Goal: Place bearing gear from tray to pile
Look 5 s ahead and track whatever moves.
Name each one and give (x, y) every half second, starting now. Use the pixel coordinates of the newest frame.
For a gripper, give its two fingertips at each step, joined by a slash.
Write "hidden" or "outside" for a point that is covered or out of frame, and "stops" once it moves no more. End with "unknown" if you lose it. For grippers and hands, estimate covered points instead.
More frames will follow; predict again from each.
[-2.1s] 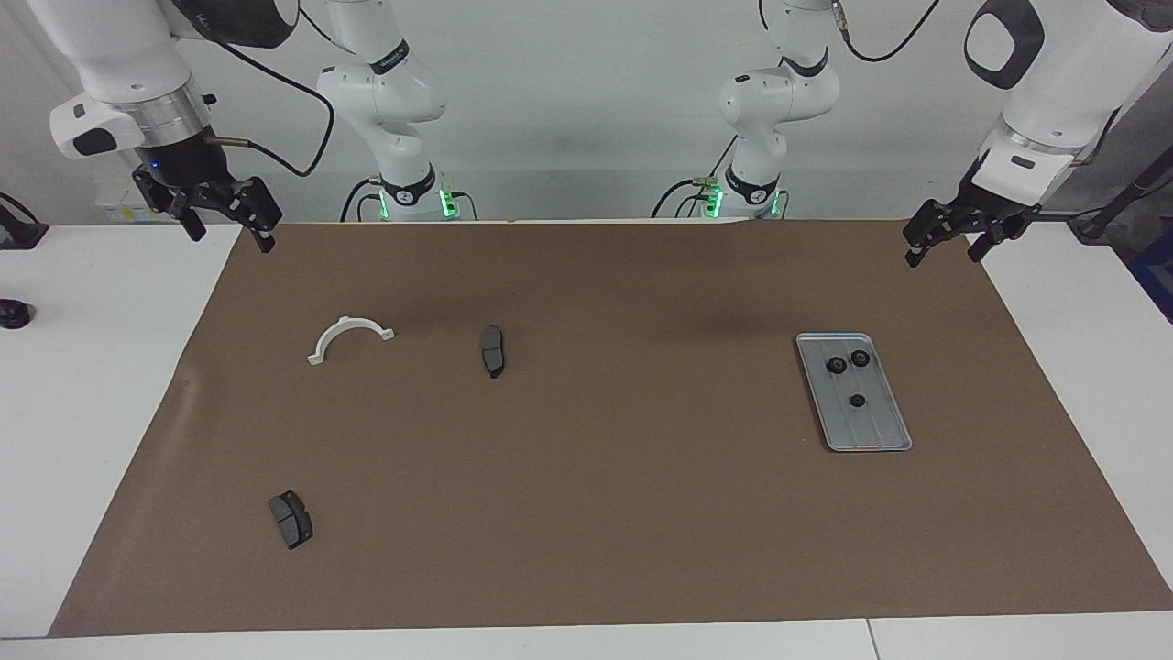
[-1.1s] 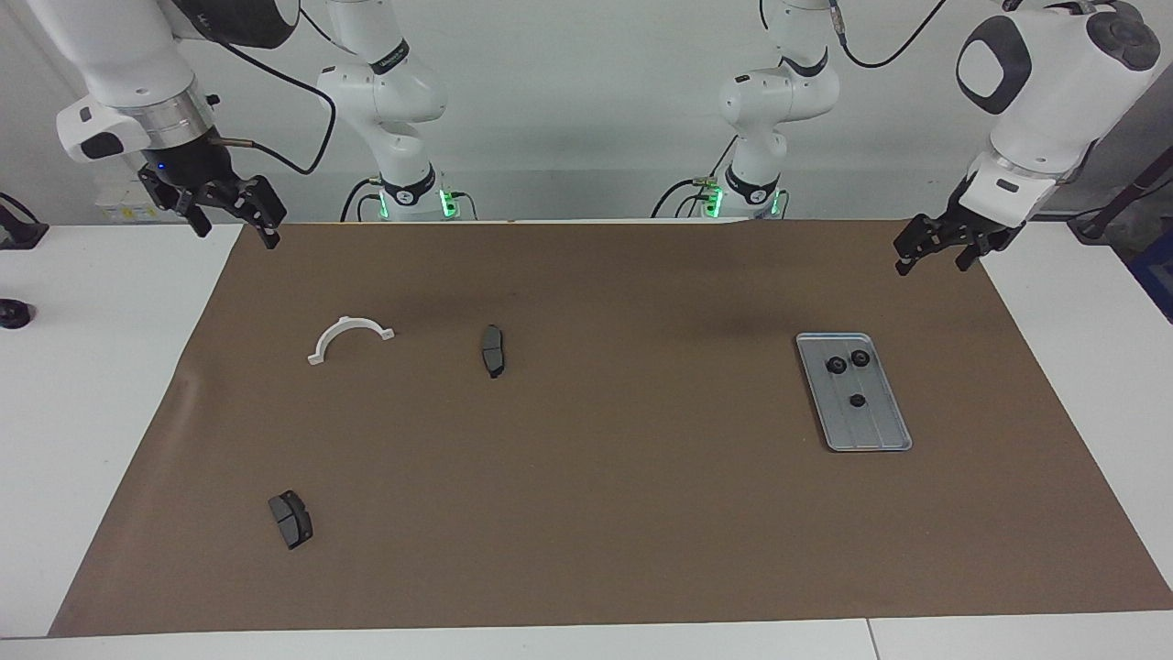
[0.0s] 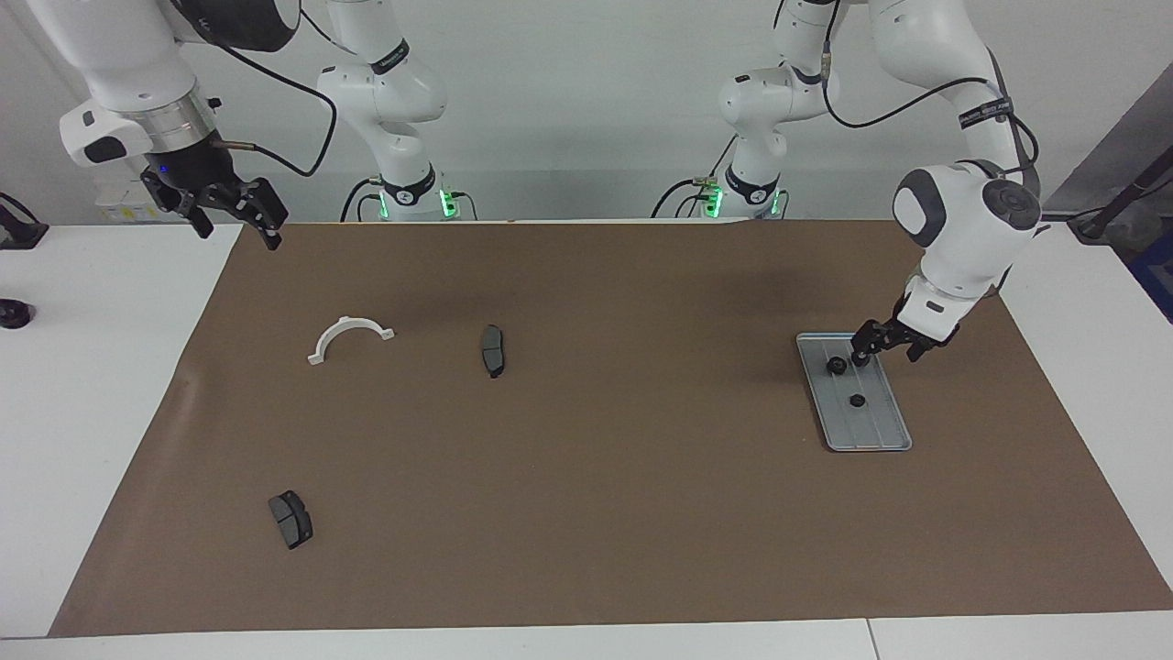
small black bearing gear: (858, 400) (858, 400) (858, 400) (858, 400) (858, 400) (858, 400) (857, 400) (840, 407) (684, 385) (595, 379) (587, 379)
left gripper: (203, 236)/(273, 249) (203, 236)/(273, 249) (203, 236)/(273, 249) (203, 236)/(273, 249) (203, 236)/(273, 249) (203, 236)/(273, 249) (203, 236)/(273, 249) (203, 236)/(273, 249) (202, 240)/(271, 253) (199, 251)/(269, 264) (229, 301)/(297, 309)
right gripper: (856, 359)/(913, 359) (836, 387)/(884, 385) (841, 395)/(869, 397) (845, 398)/(865, 402) (847, 398)/(863, 404) (849, 400)/(863, 405) (848, 402)/(862, 406) (833, 407)/(847, 410) (676, 385)/(691, 389) (587, 371)/(612, 369) (609, 386)/(659, 379)

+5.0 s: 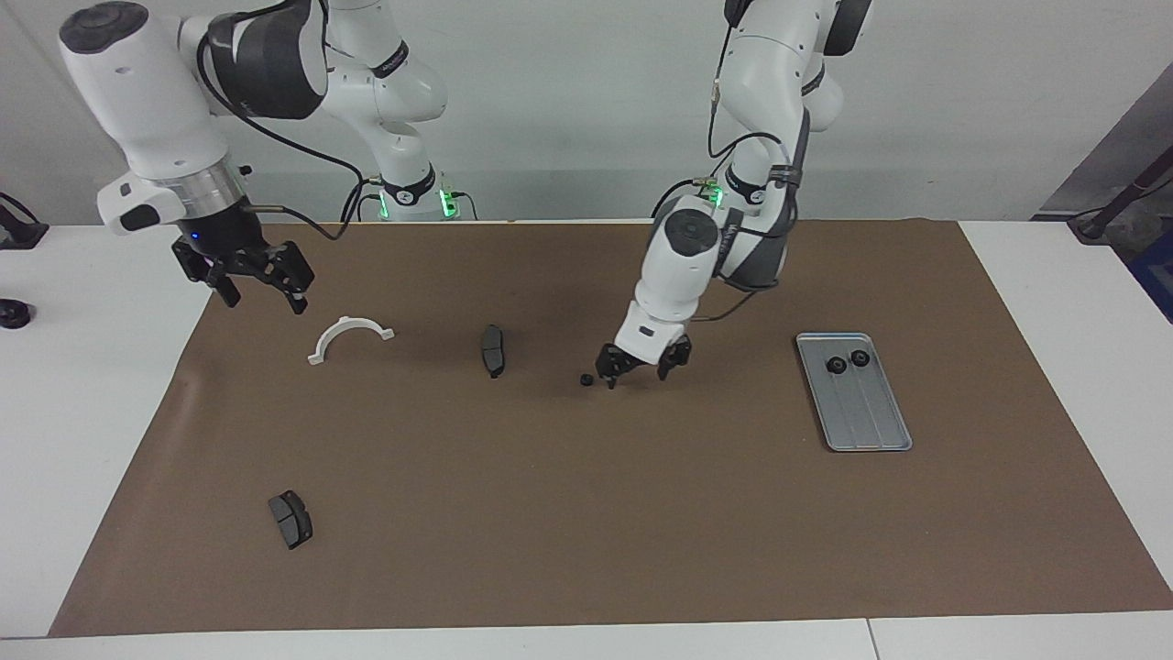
small black bearing gear: (586, 379) (586, 379) (586, 379) (586, 379) (586, 379) (586, 379) (581, 379) (522, 380) (355, 389) (291, 410) (313, 434)
black bearing gear: (836, 365) hidden (836, 365) (836, 365) (836, 365) (835, 365) (837, 367) (817, 371) (691, 358) (599, 342) (597, 356)
left gripper: (231, 304)/(299, 312) (398, 360)/(463, 365) (522, 384)/(578, 387) (559, 389)/(603, 391) (565, 387)/(599, 388) (572, 383)/(601, 383) (572, 383)/(590, 383) (513, 384)/(531, 384) (346, 391)/(364, 393) (282, 413)/(300, 413) (304, 436)/(323, 437)
right gripper: (610, 387)/(662, 379) (793, 402)/(843, 392) (836, 378)/(880, 373) (820, 367)/(856, 366) (816, 365)/(848, 367) (819, 367)/(844, 368) (828, 368)/(846, 371) (808, 369)/(826, 374) (682, 356)/(701, 361) (588, 338)/(610, 338) (597, 355)/(635, 343)

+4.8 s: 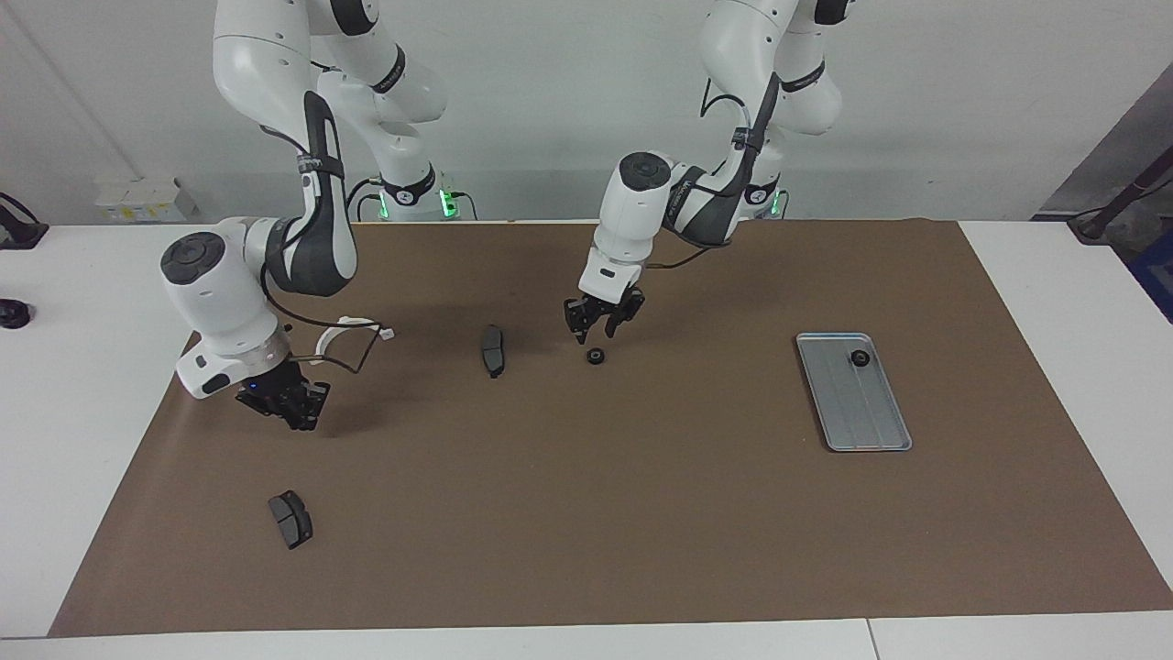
small black bearing gear: (302, 424) (333, 451) (359, 475) stops
black bearing gear: (596, 356) (598, 356) (598, 356) (598, 356) (598, 356) (598, 356) (598, 356) (598, 356) (597, 356) (579, 354) (481, 354)
black bearing gear: (860, 358) (860, 358) hidden (860, 358) (860, 358) (860, 358) (860, 358) (860, 358) (861, 362) (851, 369) (758, 369)
left gripper: (293, 427)/(312, 427) (322, 453)/(342, 455) (345, 472)/(372, 473) (394, 423)/(456, 424) (526, 369)/(583, 365) (566, 349)/(617, 344) (579, 351)/(622, 347) (583, 354)/(620, 351) (585, 358)/(611, 356) (570, 356)/(590, 354) (472, 356)/(492, 354)
right gripper: (581, 343)/(610, 335) (661, 374)/(708, 358) (811, 392)/(857, 380) (840, 367)/(889, 364) (831, 355)/(873, 355) (837, 352)/(868, 356) (845, 357)/(867, 359) (850, 360)/(868, 362) (852, 364)/(870, 366) (844, 369)/(860, 373) (749, 368)/(768, 371)

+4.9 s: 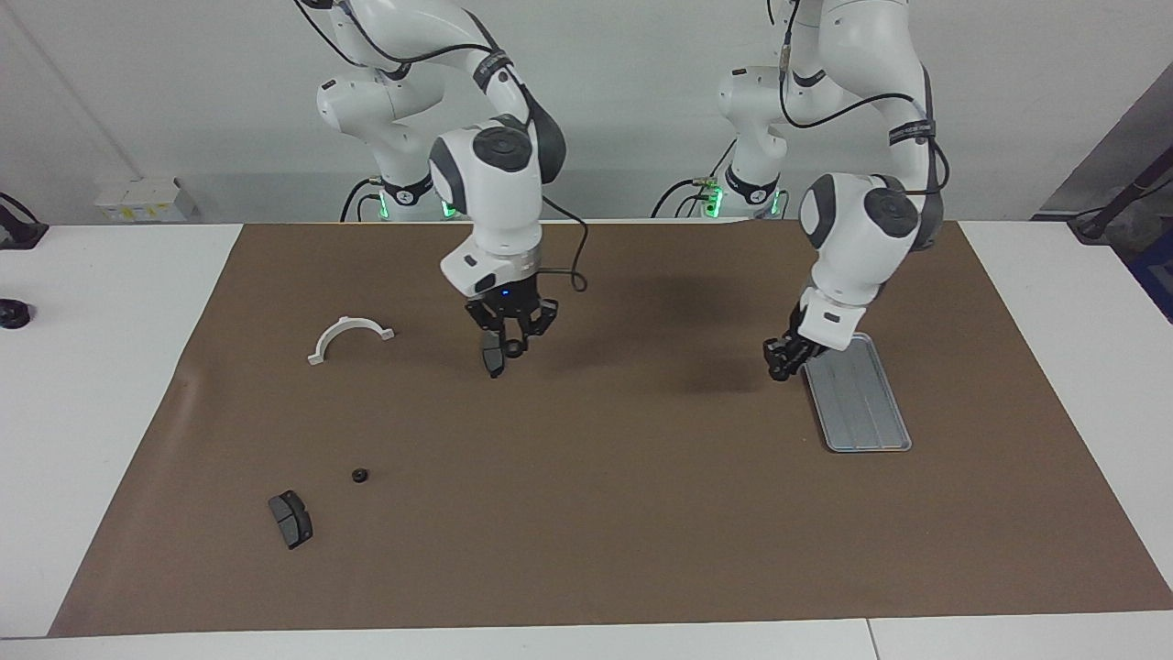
black bearing gear: (513, 348) (359, 375) (313, 402) (329, 422) stops
black bearing gear: (779, 372) (679, 359) (626, 361) (612, 368) (612, 368) (612, 368) (612, 368) (612, 368) (610, 369) (600, 372) (453, 364)
left gripper: (504, 350)/(524, 348) (350, 377)/(370, 375) (297, 398)/(322, 399) (291, 409)/(339, 411) (341, 379)/(403, 381) (503, 354)/(562, 350) (570, 359)/(625, 356) (581, 370)/(630, 368) (593, 371)/(624, 368) (590, 374)/(612, 372) (444, 365)/(464, 364)
right gripper: (770, 370)/(788, 374) (670, 357)/(688, 361) (615, 361)/(644, 362) (616, 384)/(663, 377) (777, 407)/(827, 391) (864, 348)/(919, 339) (872, 301)/(934, 291) (866, 282)/(930, 275) (869, 284)/(933, 279) (875, 291)/(941, 285) (897, 295)/(959, 286)

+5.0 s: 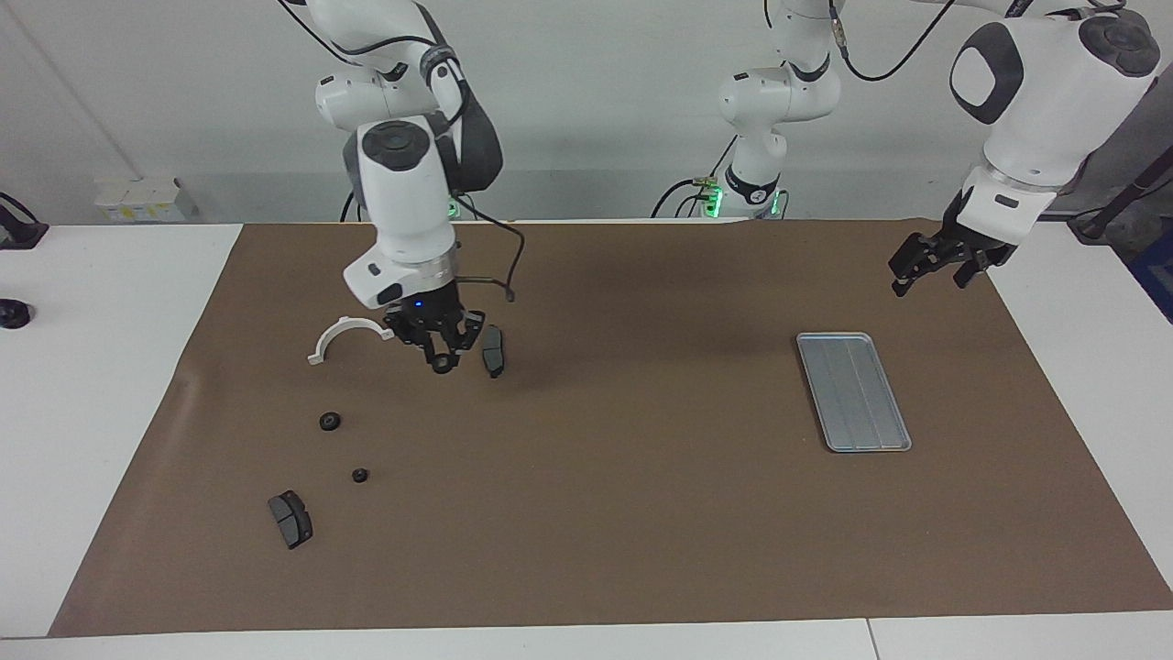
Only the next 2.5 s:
black bearing gear: (442, 363) (361, 387) (370, 395) (374, 401) stops
left gripper: (433, 365)/(453, 363) (352, 387)/(372, 385) (347, 391)/(376, 391) (316, 386)/(367, 393) (260, 318)/(322, 330) (230, 252)/(296, 265)

